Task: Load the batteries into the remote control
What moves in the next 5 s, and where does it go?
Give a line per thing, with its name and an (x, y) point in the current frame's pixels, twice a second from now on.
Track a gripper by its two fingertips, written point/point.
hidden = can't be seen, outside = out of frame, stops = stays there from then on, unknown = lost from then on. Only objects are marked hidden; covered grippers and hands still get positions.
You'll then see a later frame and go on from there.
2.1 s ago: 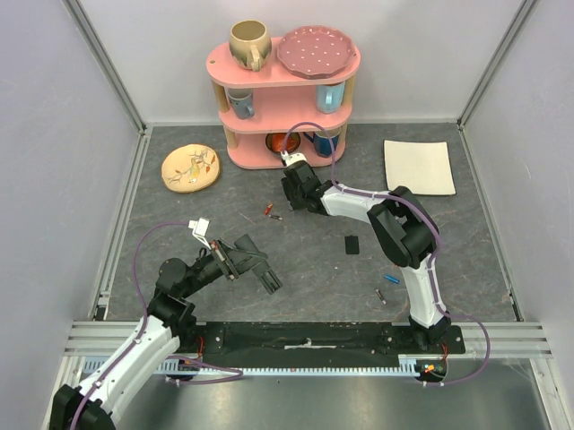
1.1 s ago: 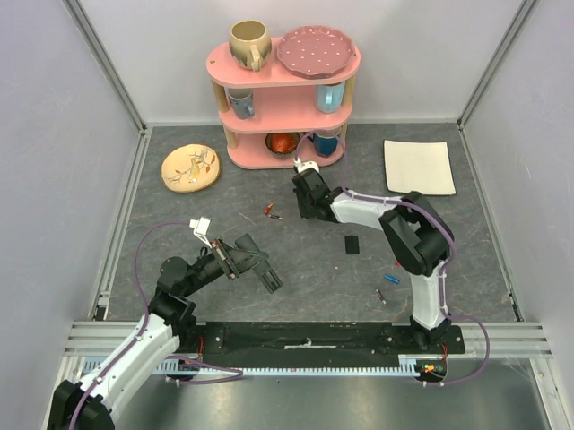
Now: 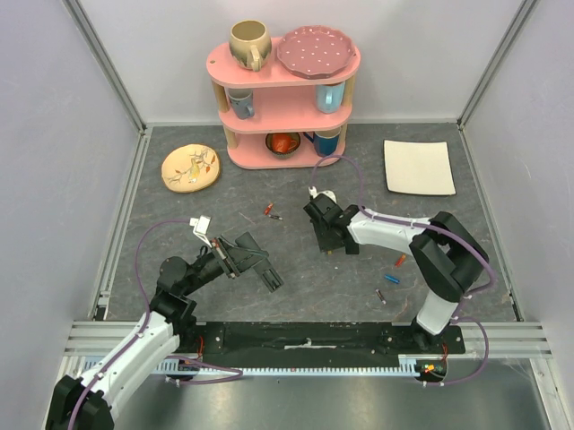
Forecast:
black remote control: (259, 262) (260, 262) (262, 261) (271, 256) (274, 255) stops
orange battery: (328, 249) (326, 251) (325, 251) (312, 249) (298, 252) hidden hidden hidden hidden hidden hidden
robot's left gripper: (267, 252)/(267, 252) (267, 253)/(267, 253) (269, 252)/(269, 252) (278, 246)/(278, 246) stops
robot's right gripper: (324, 247)/(331, 245) (325, 246)/(328, 245) (326, 246)/(327, 246) (313, 239)/(314, 239) (296, 256)/(297, 255) (288, 259)/(288, 259) (283, 262)/(284, 261) (281, 264)/(281, 264) stops

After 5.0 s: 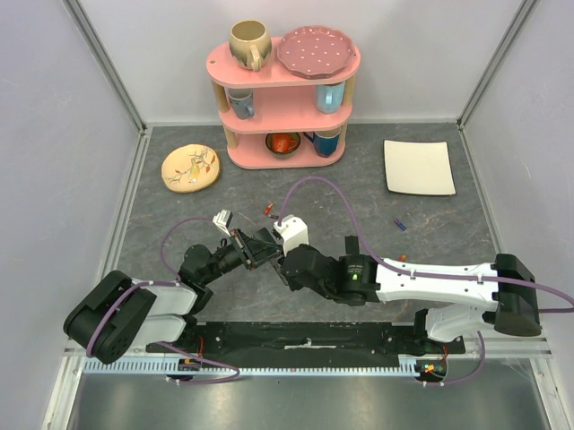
robot's right gripper: (282, 268)/(282, 267) (282, 271)/(283, 270) (282, 273)/(282, 273) (281, 273)/(282, 273) (280, 274)/(283, 272) (280, 276)/(283, 273) (280, 277)/(285, 273) (280, 276)/(287, 271) (276, 276)/(289, 267) (277, 275)/(291, 266) (287, 269)/(303, 259)

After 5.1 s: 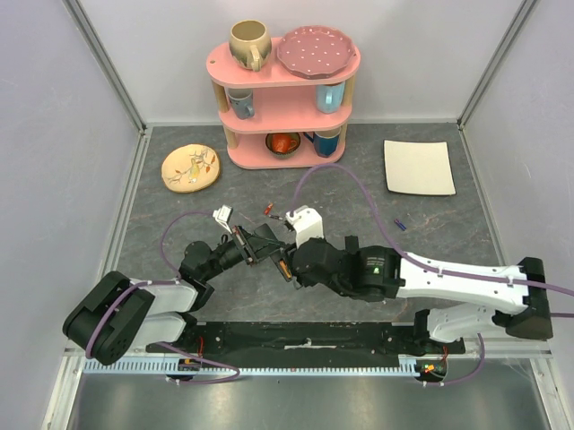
robot's right gripper: (288, 267)/(305, 256) (289, 258)/(311, 252) (280, 260)/(296, 260) (281, 261)/(296, 264) (281, 257)/(295, 261) (281, 258)/(294, 263) (281, 258)/(292, 263) (281, 258)/(290, 262) (281, 259)/(288, 262) (281, 258)/(287, 261) (281, 258)/(293, 262)

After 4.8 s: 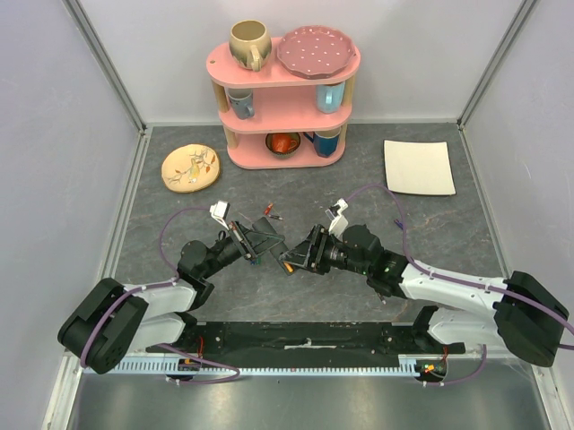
black remote control: (274, 246) (276, 247) (279, 248) (280, 248) (280, 248) (279, 249) (273, 251) (264, 259) (261, 264) stops
orange battery: (288, 266) (288, 266) (289, 266) (289, 266) (289, 267) (288, 267) (282, 269) (274, 277) (270, 283) stops
robot's left gripper: (283, 236)/(283, 236) (283, 236)/(283, 235) (286, 239)/(286, 238) (288, 239)/(288, 238) (288, 239)/(288, 239) (288, 239)/(288, 238) (283, 239)/(283, 238) (269, 249)/(270, 250) (269, 256)/(269, 256) (265, 252)/(265, 252) (265, 252)/(265, 252)
robot's right gripper: (281, 258)/(290, 263) (281, 260)/(294, 262) (289, 258)/(298, 257) (288, 264)/(296, 262) (288, 263)/(293, 262) (288, 264)/(298, 262) (300, 232)/(317, 225) (315, 238)/(334, 231) (289, 220)/(305, 211) (275, 214)/(287, 205) (276, 219)/(286, 211)

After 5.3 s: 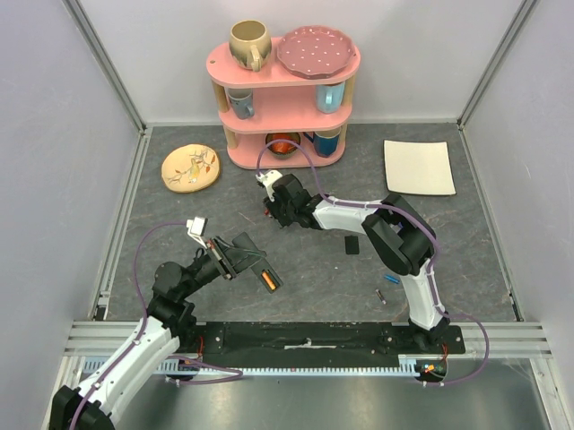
black remote control: (257, 262) (258, 262) (259, 261) (261, 260) (260, 259) (260, 259) (261, 258) (264, 255) (267, 252) stops
orange battery: (268, 280) (269, 280) (270, 280) (271, 277) (271, 277) (272, 277) (272, 276) (274, 273) stops
robot's left gripper: (265, 252)/(265, 252) (265, 252)/(265, 252) (267, 251)/(267, 251) (269, 249)/(269, 249) (268, 249)/(268, 248) (268, 248)/(268, 248) (268, 248)/(268, 248) (270, 248)/(270, 247) (273, 243)/(273, 242) stops
robot's right gripper: (277, 218)/(284, 212) (284, 216)/(284, 216) (315, 230)/(315, 230) (331, 254)/(331, 254) (330, 258)/(335, 256) (328, 256)/(332, 253) (328, 256)/(331, 254) (334, 257)/(334, 257) (313, 245)/(313, 245) (302, 262)/(302, 262) (290, 269)/(290, 269)

